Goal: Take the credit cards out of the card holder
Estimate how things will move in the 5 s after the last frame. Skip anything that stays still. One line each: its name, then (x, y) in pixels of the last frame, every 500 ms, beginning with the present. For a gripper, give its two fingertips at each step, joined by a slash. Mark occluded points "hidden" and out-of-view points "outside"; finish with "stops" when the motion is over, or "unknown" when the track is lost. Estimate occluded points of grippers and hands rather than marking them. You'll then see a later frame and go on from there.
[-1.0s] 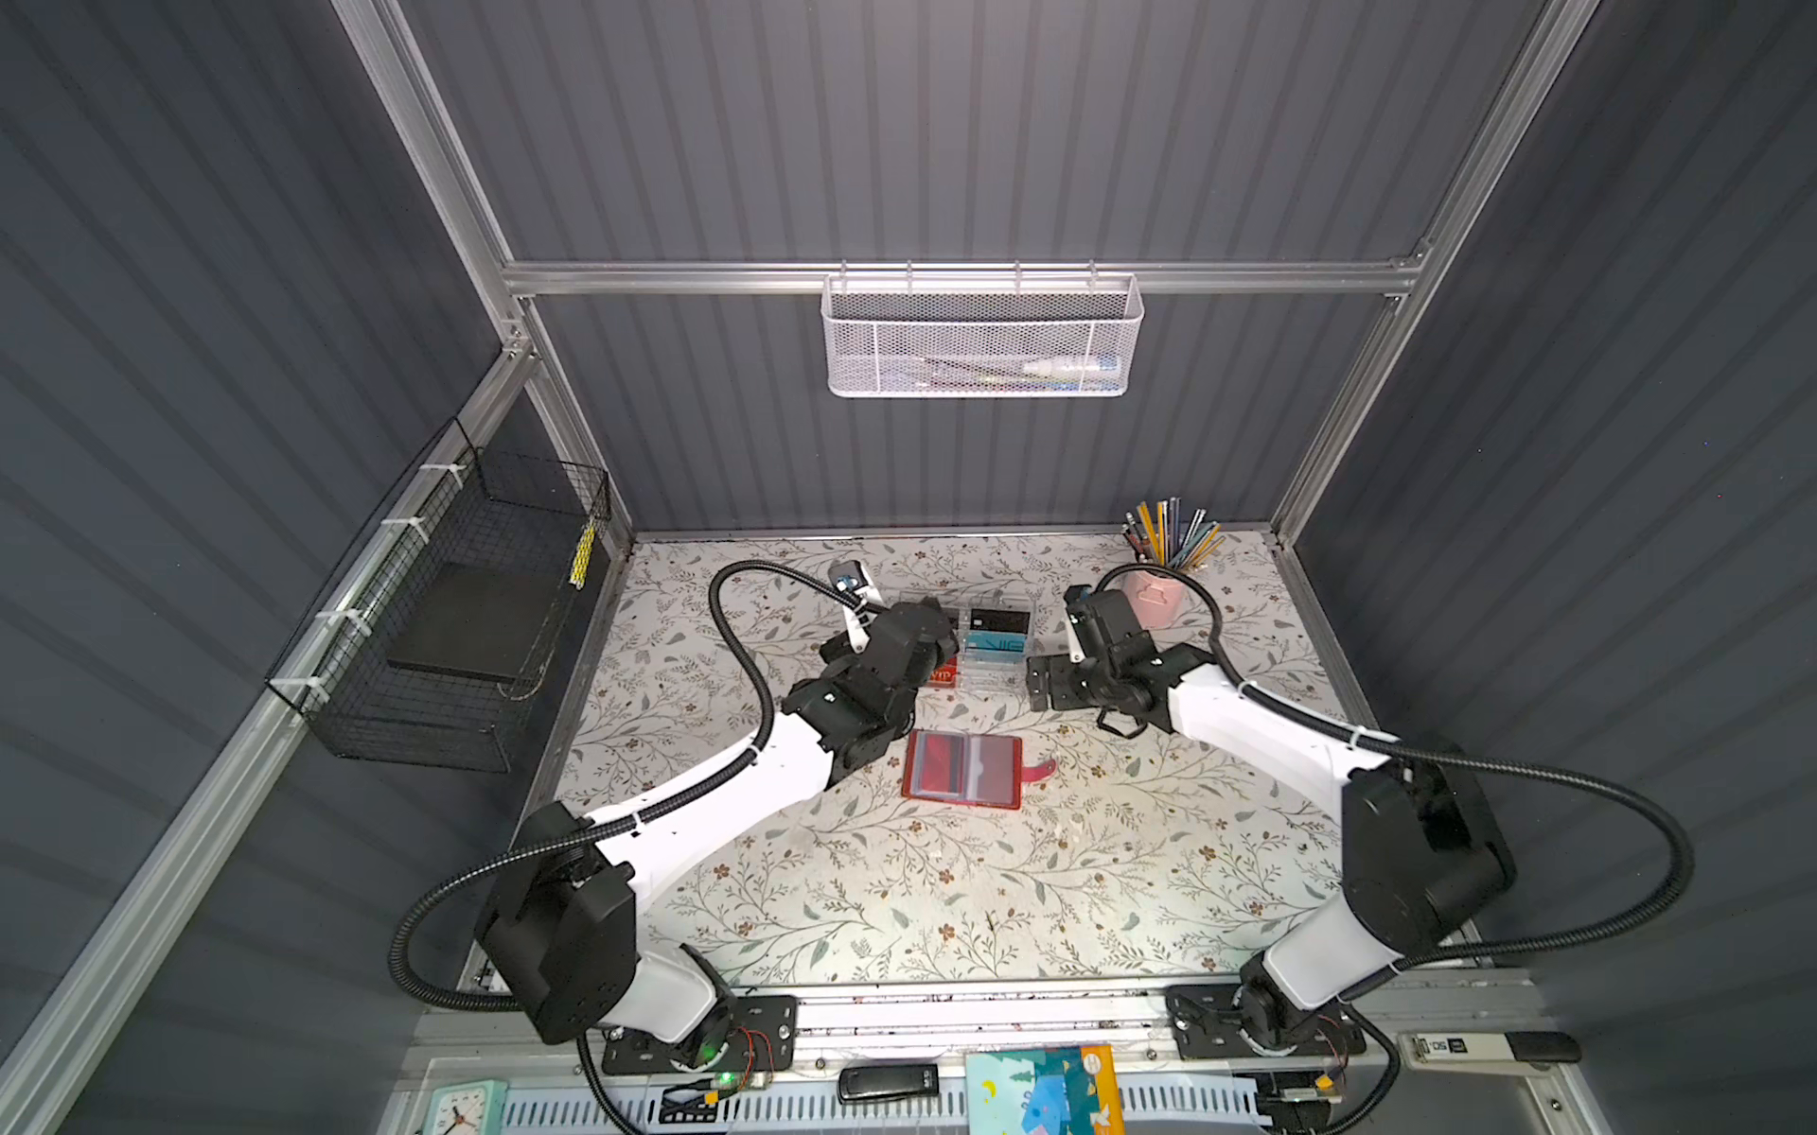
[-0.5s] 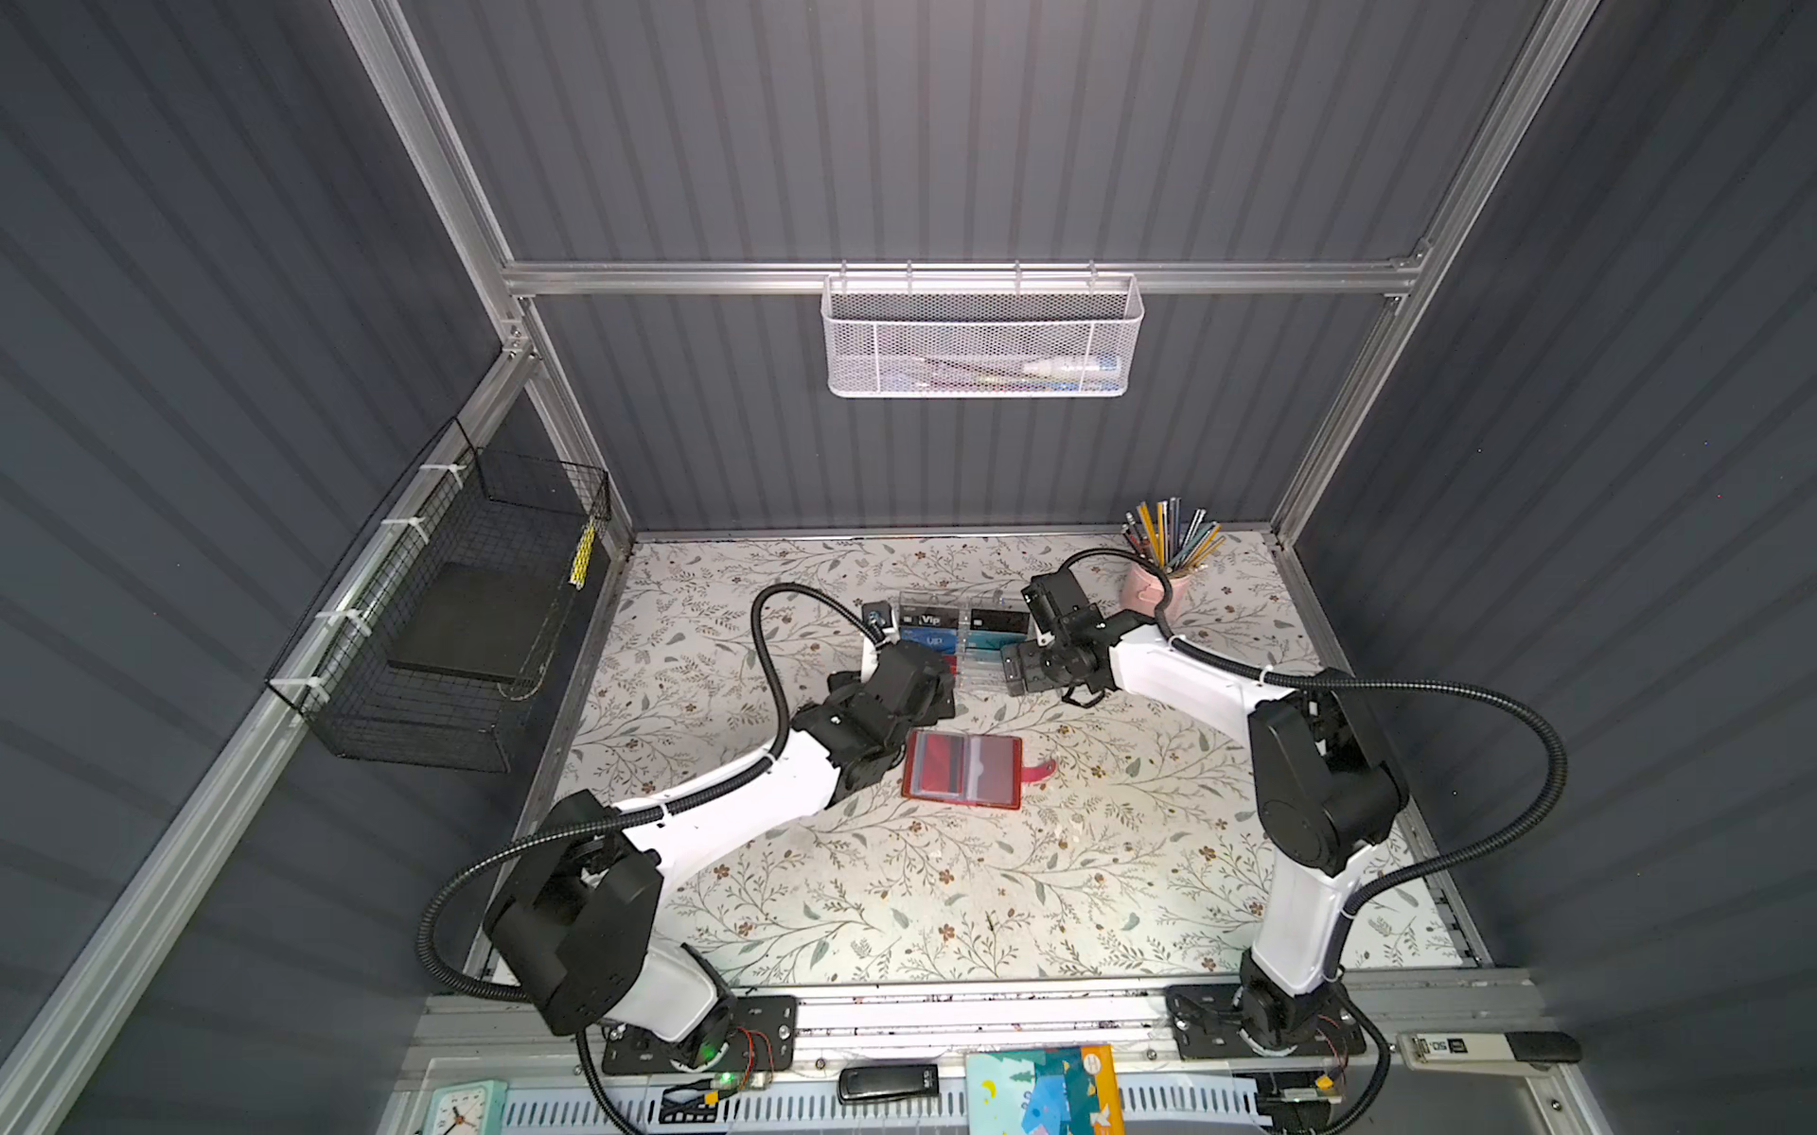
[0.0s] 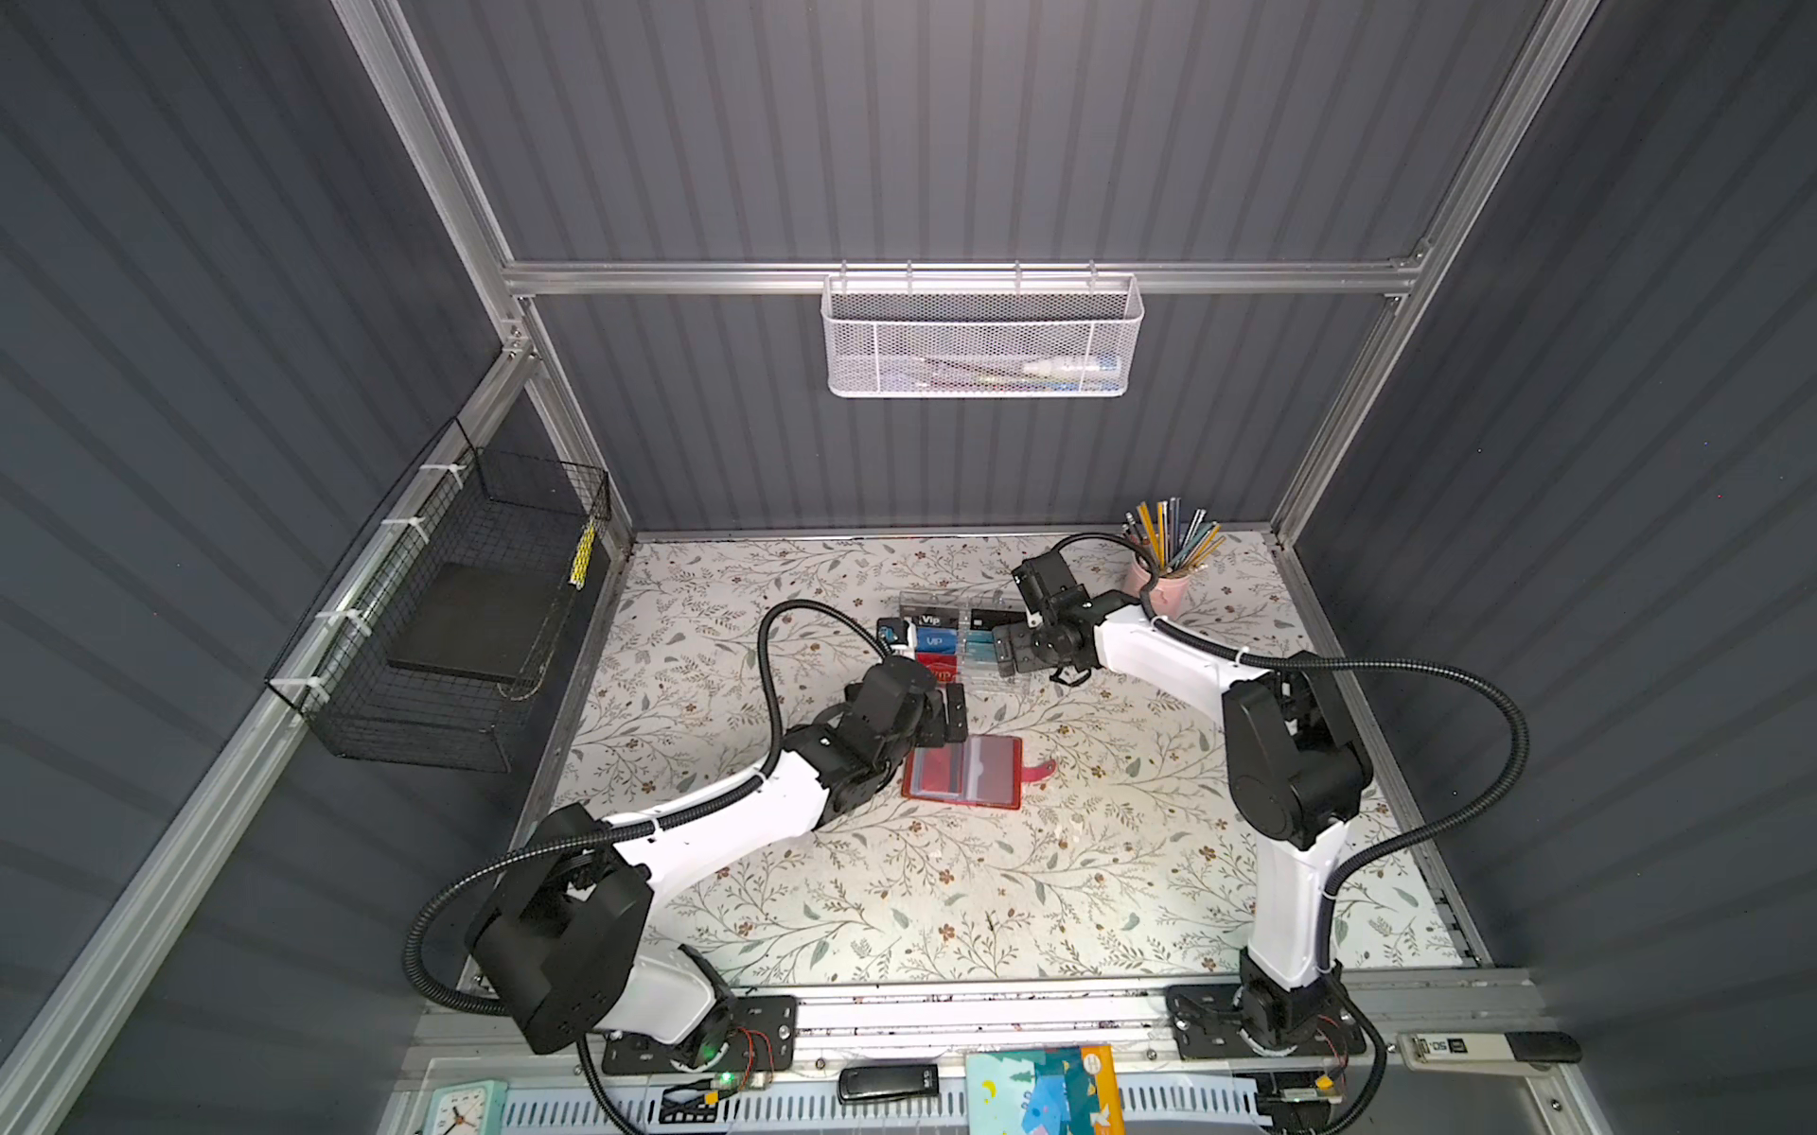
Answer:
robot's left gripper: (890, 689)/(961, 690) (894, 692)/(964, 693) (891, 690)/(961, 690) (873, 686)/(944, 684) (840, 680)/(913, 676) (735, 675)/(812, 660) (660, 709)/(727, 691) (677, 699)/(746, 683) stops
robot's right gripper: (1003, 654)/(1067, 642) (1006, 644)/(1069, 634) (1004, 647)/(1066, 638) (1013, 643)/(1079, 636) (1044, 673)/(1115, 669) (1136, 683)/(1215, 691) (1217, 691)/(1297, 713) (1217, 676)/(1292, 699) (1203, 671)/(1276, 688) stops

